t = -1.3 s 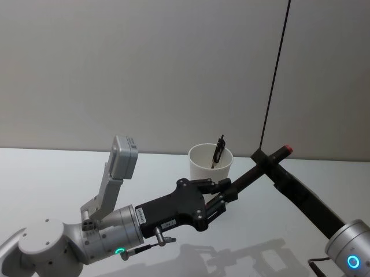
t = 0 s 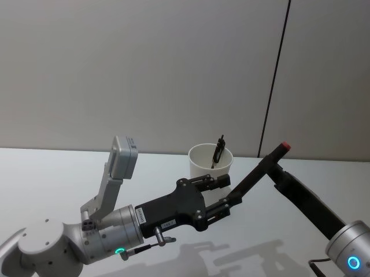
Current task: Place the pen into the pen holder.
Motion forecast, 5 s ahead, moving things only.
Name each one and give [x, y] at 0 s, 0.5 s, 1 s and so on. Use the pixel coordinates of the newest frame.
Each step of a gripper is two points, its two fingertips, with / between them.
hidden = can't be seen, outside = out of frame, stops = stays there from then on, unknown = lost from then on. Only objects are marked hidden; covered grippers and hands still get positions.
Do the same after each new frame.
black marker with red ends: [253, 177] [253, 177] [257, 170] [266, 149] [261, 129] [248, 118] [235, 115] [221, 129] [216, 155] [215, 169] [215, 169]
left gripper: [229, 179]/[241, 198] [224, 174]/[245, 204] stops
right gripper: [263, 163]/[267, 158] [263, 163]/[267, 158] [267, 156]/[271, 149] [275, 136]/[279, 129] [268, 117]/[273, 110] [253, 105]/[260, 99] [238, 102]/[246, 98] [222, 114]/[232, 111] [211, 122]/[228, 118] [202, 126]/[232, 119] [214, 121]/[249, 115]

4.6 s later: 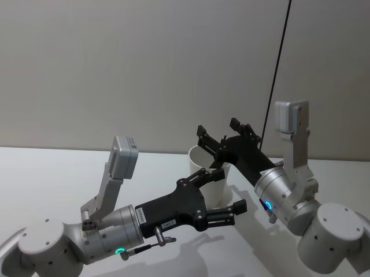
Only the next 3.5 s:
left gripper: [224, 173]/[246, 205] [224, 173]/[246, 205] [218, 173]/[241, 204] [203, 173]/[230, 202] [182, 172]/[212, 198] [156, 170]/[189, 193] [126, 165]/[163, 186] [112, 163]/[150, 183]
right gripper: [200, 127]/[234, 119] [218, 119]/[253, 114] [231, 122]/[268, 118] [237, 142]/[274, 136] [245, 166]/[284, 159] [253, 186]/[293, 177] [255, 192]/[295, 182] [255, 192]/[295, 182]

